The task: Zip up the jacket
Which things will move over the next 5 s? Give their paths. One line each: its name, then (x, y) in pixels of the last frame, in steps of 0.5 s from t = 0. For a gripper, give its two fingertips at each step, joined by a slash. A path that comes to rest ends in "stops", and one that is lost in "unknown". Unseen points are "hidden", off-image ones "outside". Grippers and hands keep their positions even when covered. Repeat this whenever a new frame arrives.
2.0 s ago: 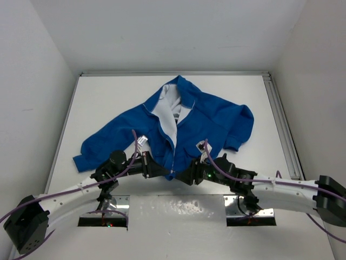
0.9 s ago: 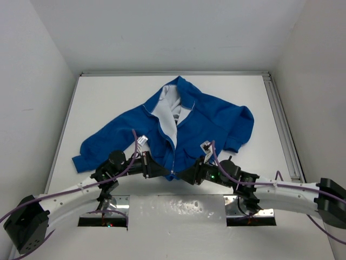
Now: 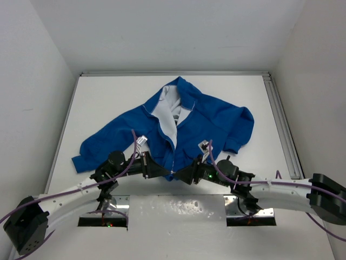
blue zip jacket: (171, 128) (171, 129) (171, 129) (171, 129) (171, 129) (171, 129) (171, 129) (171, 130) (169, 132) (169, 135) (170, 137)
robot's left gripper: (169, 171)/(169, 172) (168, 172)/(169, 172) (168, 172)/(169, 172) (168, 172)/(169, 172) (168, 172)/(169, 172) (168, 172)/(169, 172) (167, 170)/(168, 170) (168, 175)/(169, 176) (157, 169)/(158, 170) (143, 170)/(154, 169) (139, 153)/(148, 149)
robot's right gripper: (174, 174)/(177, 172) (174, 173)/(176, 172) (174, 175)/(175, 174) (174, 174)/(176, 172) (174, 172)/(175, 170) (174, 171)/(174, 171) (176, 162)/(176, 162) (179, 144)/(179, 144) (203, 67)/(203, 67) (188, 151)/(193, 149) (207, 155)/(217, 155)

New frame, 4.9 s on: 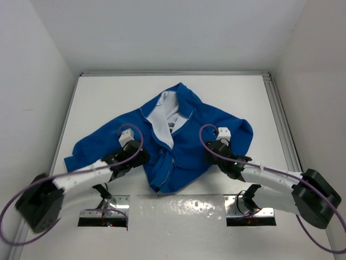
blue zip jacket: (169, 138) (178, 133) stops
robot's left gripper: (138, 158)/(148, 154) (157, 114)/(163, 112) (130, 131)/(141, 127) (131, 158)/(143, 154) (136, 163)/(147, 158) (142, 163)/(151, 158) (145, 160)/(149, 158) (146, 159)/(148, 158) (146, 160)/(148, 159) (145, 161)/(148, 160) (140, 148)/(142, 147)
robot's right gripper: (205, 153)/(217, 153) (198, 167)/(201, 167) (191, 160)/(199, 158) (182, 157)/(183, 157) (172, 158)/(178, 156) (165, 156)/(166, 154) (160, 155)/(166, 152) (162, 155)/(167, 152) (159, 153)/(164, 150) (161, 150)/(161, 150) (174, 140)/(174, 140)

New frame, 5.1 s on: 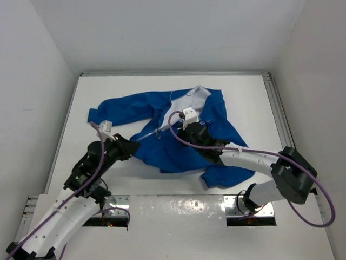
blue zip jacket: (179, 132) (173, 139) (172, 139) (172, 139) (172, 139) (172, 139) (172, 139) (172, 139) (172, 139) (171, 137) (167, 133)
robot's left gripper: (136, 143)/(139, 142) (134, 150)/(136, 149) (135, 157)/(137, 155) (135, 156)/(138, 155) (136, 156)/(138, 154) (136, 155)/(138, 154) (136, 156)/(138, 154) (136, 156)/(138, 154) (133, 147)/(135, 146) (122, 136)/(125, 136) (107, 138)/(110, 137)
robot's right gripper: (179, 133)/(179, 133) (168, 142)/(168, 142) (154, 158)/(160, 154) (150, 157)/(157, 152) (150, 153)/(155, 150) (154, 151)/(156, 150) (154, 151)/(156, 149) (155, 150)/(155, 150) (161, 140)/(161, 140) (191, 88)/(191, 88) (215, 73)/(215, 73)

